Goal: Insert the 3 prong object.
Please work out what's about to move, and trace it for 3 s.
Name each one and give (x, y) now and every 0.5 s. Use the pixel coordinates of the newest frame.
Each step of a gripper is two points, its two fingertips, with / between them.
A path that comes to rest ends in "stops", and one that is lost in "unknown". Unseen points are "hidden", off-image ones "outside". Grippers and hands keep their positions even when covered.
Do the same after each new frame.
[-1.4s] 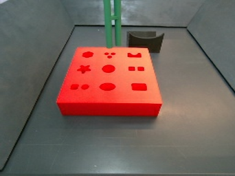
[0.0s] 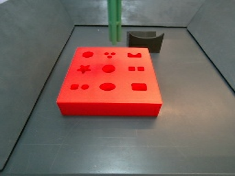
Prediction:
green three-prong peg: (115, 16) (116, 23) (114, 23) (112, 27) (113, 30) (114, 33) (115, 35)
robot gripper: outside (108, 7)/(126, 4) (107, 8)/(124, 6) (106, 14)/(123, 12) (107, 19)/(123, 16) (108, 23)/(124, 21) (109, 26)/(124, 24)

